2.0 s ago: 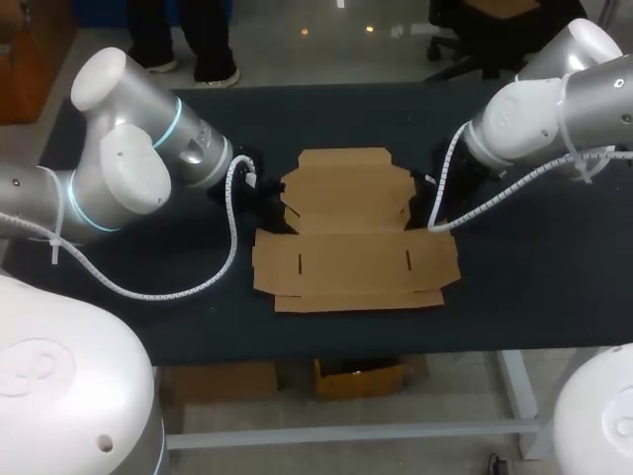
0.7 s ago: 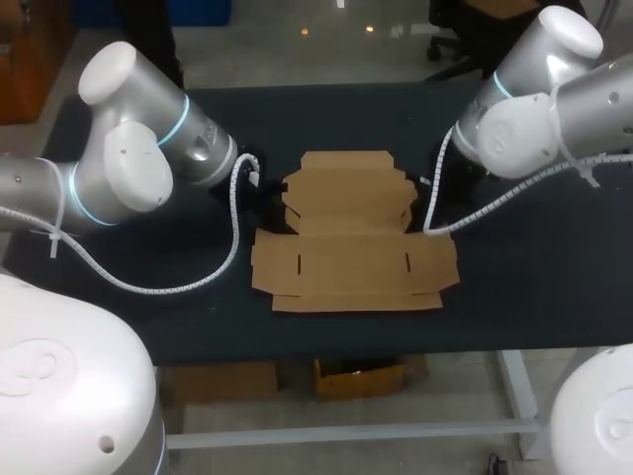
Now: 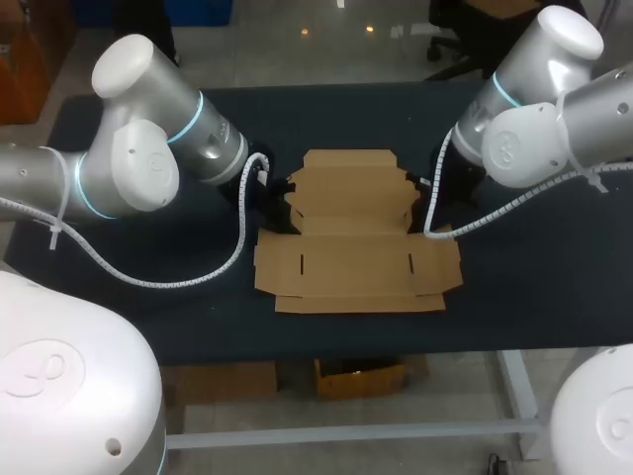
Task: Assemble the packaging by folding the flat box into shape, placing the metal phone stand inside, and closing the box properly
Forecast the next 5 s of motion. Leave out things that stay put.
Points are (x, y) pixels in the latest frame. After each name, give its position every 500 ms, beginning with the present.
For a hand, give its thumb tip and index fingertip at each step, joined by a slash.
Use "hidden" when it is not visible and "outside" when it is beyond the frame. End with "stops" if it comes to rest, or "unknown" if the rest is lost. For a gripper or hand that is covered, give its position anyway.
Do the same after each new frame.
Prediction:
robot's left gripper: (286, 218) (284, 218) (287, 217) (288, 217) (293, 217) (298, 217) (301, 219) (303, 222) (306, 223) stops

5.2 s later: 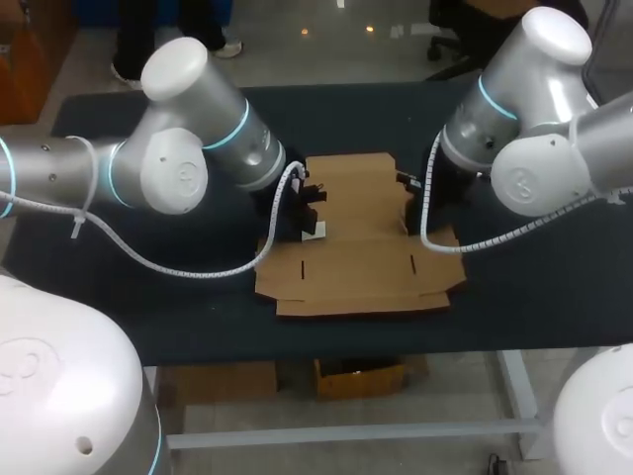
robot's left gripper: (311, 225) (313, 225) (313, 225) (312, 226) (311, 226) (309, 228) (302, 225) (285, 215) (271, 208) (246, 214) (228, 228)
robot's right gripper: (414, 221) (417, 221) (412, 225) (405, 226) (402, 229) (401, 231) (404, 223) (429, 217) (440, 209) (463, 210) (478, 220)

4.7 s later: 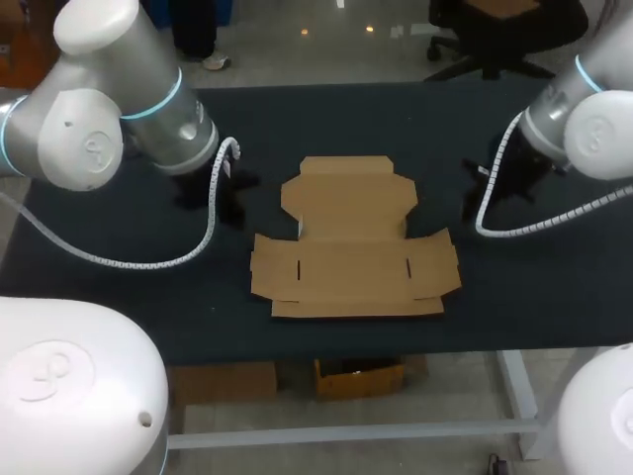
robot's left gripper: (238, 219) (222, 238) (212, 249) (213, 252) (214, 273) (216, 306) (226, 315) (229, 312) (237, 317) (248, 321) (253, 319)
robot's right gripper: (470, 215) (488, 229) (497, 242) (497, 244) (510, 264) (507, 289) (495, 300) (493, 302) (482, 309) (474, 314) (466, 316)

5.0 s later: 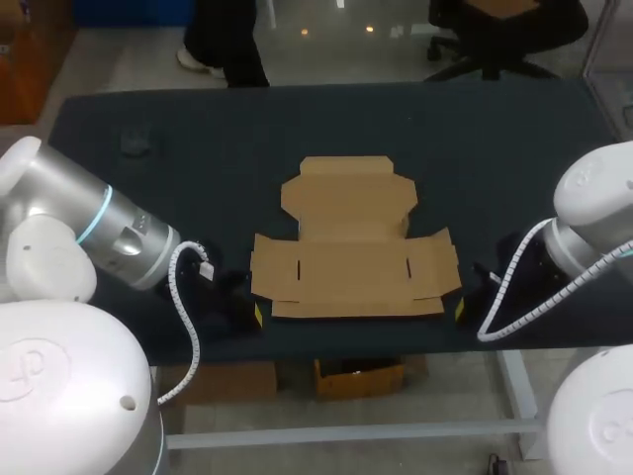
robot's left gripper: (253, 319) (255, 316) (259, 317) (263, 315) (267, 314) (270, 312) (271, 310) (276, 305) (287, 301) stops
robot's right gripper: (466, 316) (459, 314) (457, 314) (452, 312) (451, 310) (450, 307) (448, 306) (446, 305) (442, 302) (439, 303) (433, 299)

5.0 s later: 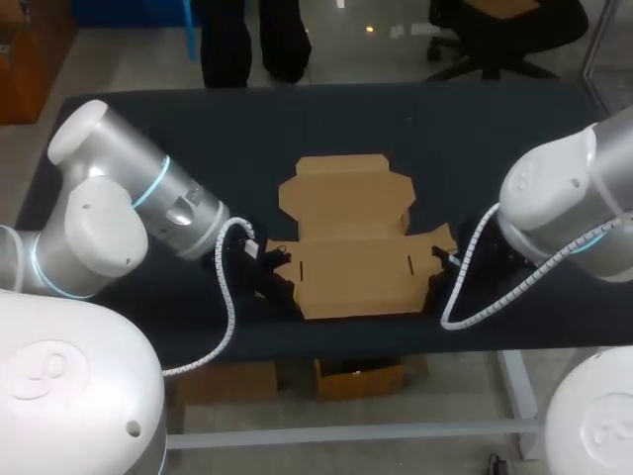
robot's left gripper: (291, 301) (295, 302) (299, 304) (301, 305) (303, 307) (305, 307) (308, 308) (311, 311) (314, 313) (314, 315) (307, 308)
robot's right gripper: (433, 299) (430, 300) (428, 302) (426, 303) (423, 303) (422, 303) (418, 306) (414, 308) (412, 310) (411, 311) (417, 307)

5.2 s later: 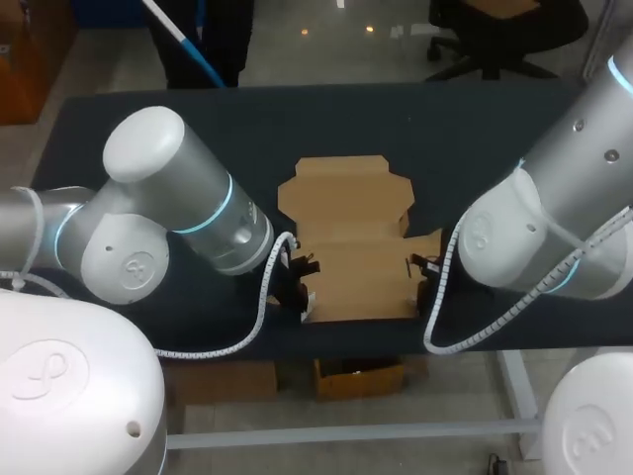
flat brown cardboard box: (352, 241) (352, 241) (352, 241) (353, 243) (353, 244) (349, 249) (346, 251) (344, 250) (348, 252) stops
human hand: outside outside outside outside (280, 94)/(264, 115) (295, 76)/(278, 91) (342, 52)/(326, 71) (312, 29)/(292, 41) (329, 2)/(314, 10) outside (238, 3)/(229, 14)
robot's left gripper: (300, 303) (276, 289) (249, 275) (232, 266) (215, 251) (212, 251) (212, 251) (212, 251) (211, 250) (202, 244) (195, 237)
robot's right gripper: (426, 304) (452, 293) (487, 279) (513, 270) (530, 258) (531, 258) (532, 258) (532, 258) (532, 258) (532, 256) (536, 252)

